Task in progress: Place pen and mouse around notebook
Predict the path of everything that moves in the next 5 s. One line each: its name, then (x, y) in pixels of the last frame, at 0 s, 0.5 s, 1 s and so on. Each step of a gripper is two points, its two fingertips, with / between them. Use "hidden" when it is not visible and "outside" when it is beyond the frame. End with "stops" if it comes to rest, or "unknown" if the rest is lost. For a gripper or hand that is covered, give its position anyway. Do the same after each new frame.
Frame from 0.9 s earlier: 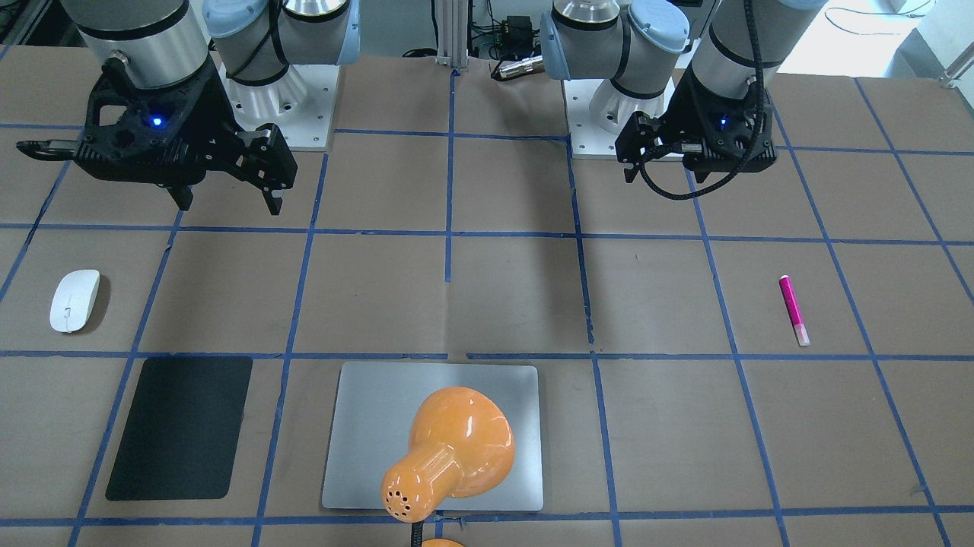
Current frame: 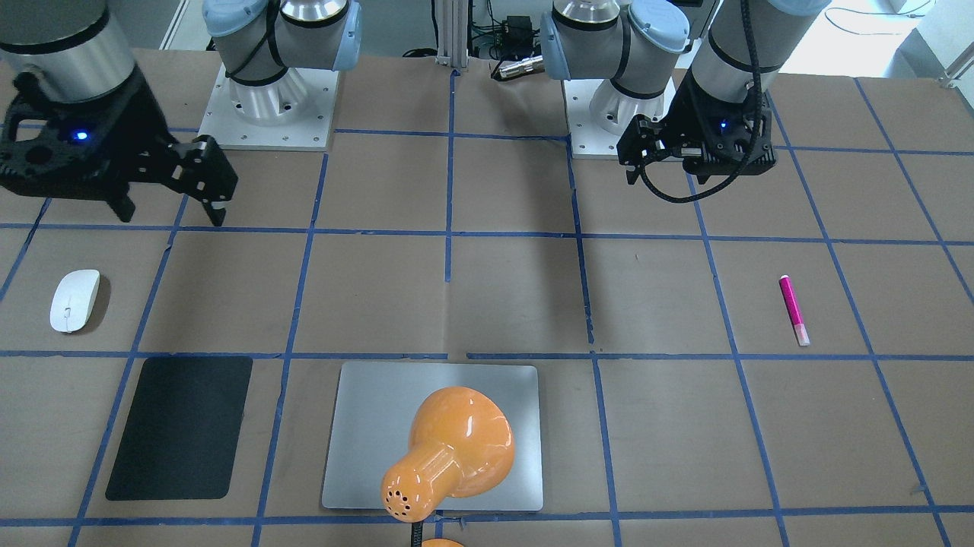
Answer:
white computer mouse: (75, 301) (75, 301) (75, 301) (75, 301) (75, 301) (74, 301) (69, 303) (65, 311) (103, 351) (141, 390) (177, 427)
robot's left gripper: (695, 180)/(632, 181) (711, 195)/(648, 197) (803, 221)/(748, 227) (846, 259)/(793, 259) (836, 283)/(787, 280) (829, 299)/(783, 296) (817, 307)/(780, 304) (805, 308)/(787, 307) (805, 306)/(798, 306) (817, 304)/(810, 306) (773, 310)/(767, 314)
robot's right gripper: (216, 219)/(132, 215) (74, 236)/outside (62, 264)/outside (102, 297)/(40, 300) (100, 298)/(41, 302) (104, 299)/(50, 302) (98, 300)/(62, 302) (98, 310)/(61, 310) (152, 375)/(113, 374) (200, 412)/(162, 411) (206, 419)/(167, 419)

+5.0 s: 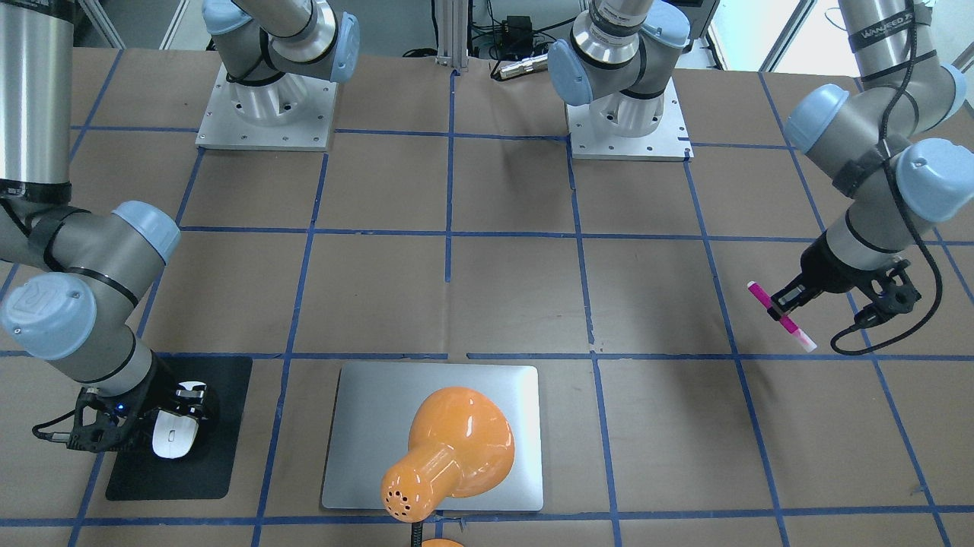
pink pen: (782, 316) (690, 309) (601, 302) (541, 298) (488, 305) (444, 313) (441, 320) stops
robot's left gripper: (778, 311)/(772, 315) (703, 303)/(698, 309) (600, 298)/(596, 305) (517, 292)/(515, 300) (464, 295)/(462, 302) (442, 308)/(439, 315) (460, 301)/(441, 333) (543, 321)/(501, 351) (607, 311)/(554, 324) (657, 271)/(598, 277) (704, 214)/(640, 212)
robot's right gripper: (206, 419)/(168, 419) (205, 415)/(145, 414) (180, 331)/(112, 328) (167, 210)/(91, 205) (187, 176)/(110, 173) (241, 193)/(159, 189) (254, 219)/(172, 216) stops

